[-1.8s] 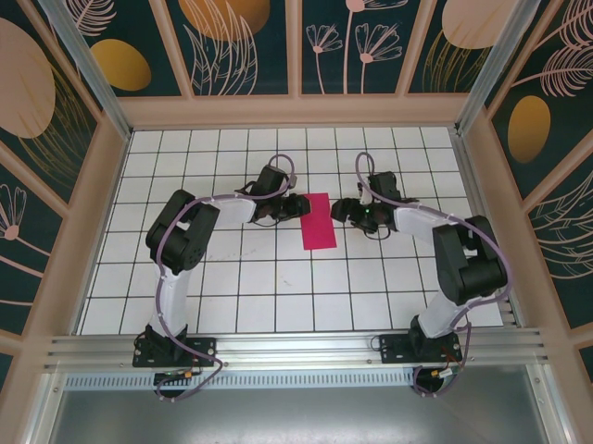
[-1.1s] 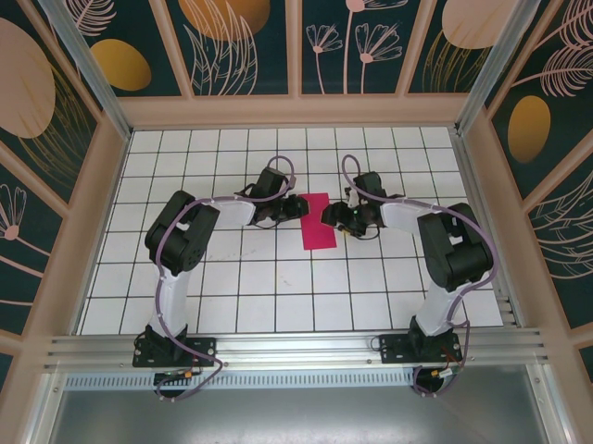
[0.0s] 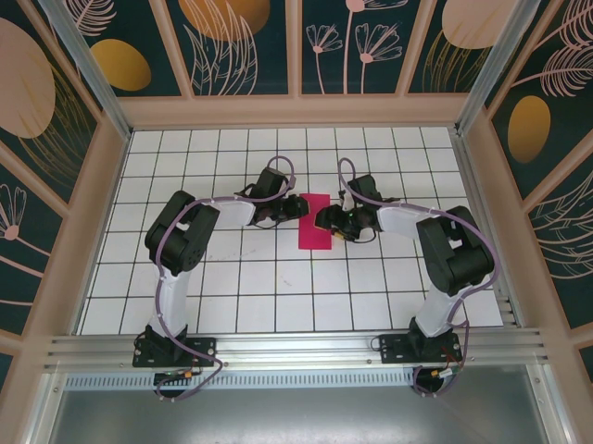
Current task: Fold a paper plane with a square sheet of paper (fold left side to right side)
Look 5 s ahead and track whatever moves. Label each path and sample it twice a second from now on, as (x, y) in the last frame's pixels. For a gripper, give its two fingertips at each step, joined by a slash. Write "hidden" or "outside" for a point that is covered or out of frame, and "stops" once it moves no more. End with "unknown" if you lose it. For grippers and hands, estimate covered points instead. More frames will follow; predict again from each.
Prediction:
robot's left gripper: (301, 212)/(307, 211) (295, 209)/(305, 207) (289, 221)/(302, 224) (308, 235)/(327, 243) (312, 229)/(332, 238) (315, 234)/(325, 240) (318, 234)/(319, 234) (318, 234)/(319, 234) (312, 229)/(312, 229) (308, 227)/(309, 227) (307, 226)/(307, 226)
robot's right gripper: (317, 225)/(331, 232) (318, 217)/(331, 226) (314, 207)/(326, 217) (313, 202)/(324, 212) (312, 204)/(324, 214) (312, 202)/(324, 212) (312, 203)/(324, 213) (315, 194)/(330, 206) (342, 216)/(349, 221) (331, 237)/(332, 238) (326, 239)/(327, 240)

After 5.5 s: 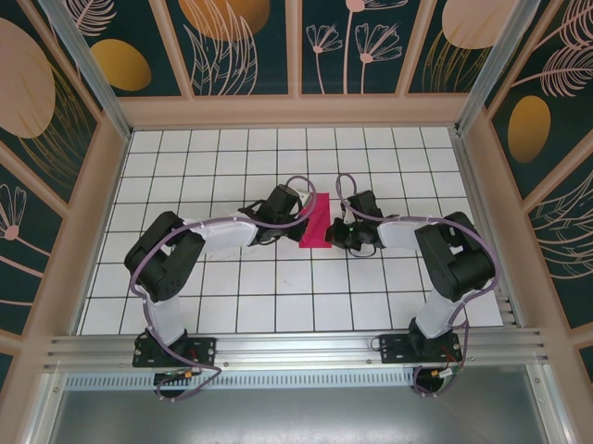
robot's right gripper: (326, 239)/(327, 240) (326, 239)/(327, 240) (326, 239)/(327, 240) (326, 239)/(327, 240) (326, 239)/(327, 240) (326, 239)/(327, 240) (326, 240)/(327, 240) (326, 240)/(327, 240) (326, 239)/(327, 240) (331, 230)/(333, 231) (318, 211)/(319, 212)

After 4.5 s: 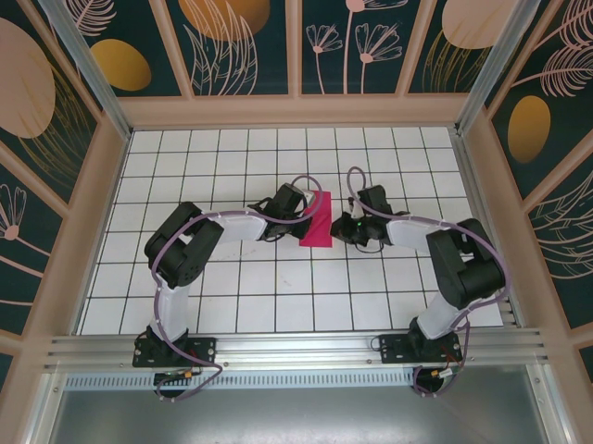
robot's left gripper: (305, 224)/(306, 224) (305, 223)/(306, 224) (305, 223)/(306, 224) (305, 223)/(306, 223) (301, 214)/(308, 217) (314, 227)/(320, 230) (313, 236)/(319, 238) (310, 242)/(314, 244) (303, 236)/(312, 238) (295, 225)/(306, 226) (300, 226)/(308, 227)
robot's right gripper: (331, 233)/(333, 234) (319, 211)/(320, 212) (315, 217)/(316, 218) stops

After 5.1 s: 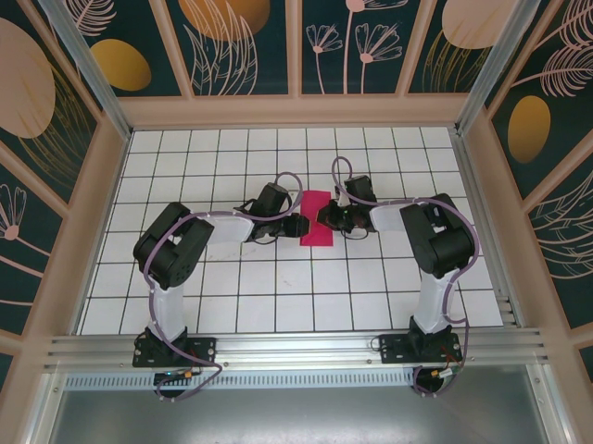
robot's right gripper: (318, 220)/(319, 221) (318, 220)/(320, 221) (326, 228)/(330, 230) (329, 236)/(331, 237) (329, 236)/(331, 237) (328, 236)/(331, 237) (328, 236)/(331, 237) (328, 236)/(330, 237) (326, 227)/(329, 228) (317, 218)/(319, 219) (319, 221)/(322, 222)

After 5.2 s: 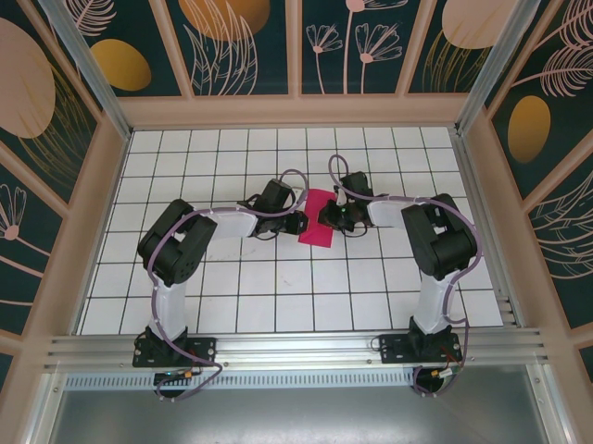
robot's left gripper: (302, 223)/(305, 224) (302, 225)/(309, 227) (309, 239)/(315, 241) (309, 235)/(315, 236) (309, 236)/(315, 238) (306, 235)/(313, 236) (307, 236)/(314, 238) (306, 240)/(312, 242) (302, 245)/(307, 246) (309, 232)/(315, 234) (306, 238)/(310, 239)

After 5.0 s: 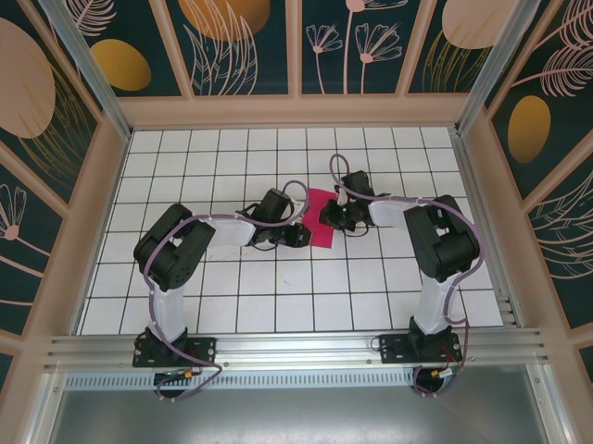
robot's left gripper: (306, 238)/(310, 239) (306, 239)/(308, 239) (306, 239)/(307, 239) (306, 239)/(307, 239) (307, 238)/(308, 238) (307, 238)/(308, 238) (306, 239)/(307, 239) (300, 238)/(309, 241) (298, 224)/(308, 225) (301, 221)/(302, 221) (300, 221)/(301, 222)
robot's right gripper: (320, 220)/(323, 221) (316, 226)/(317, 227) (310, 230)/(311, 231) (311, 231)/(312, 231) (321, 225)/(322, 225) (330, 219)/(331, 220) (335, 215)/(338, 216) (343, 207)/(353, 213) (338, 223)/(353, 231) (323, 225)/(337, 233) (315, 222)/(322, 228)

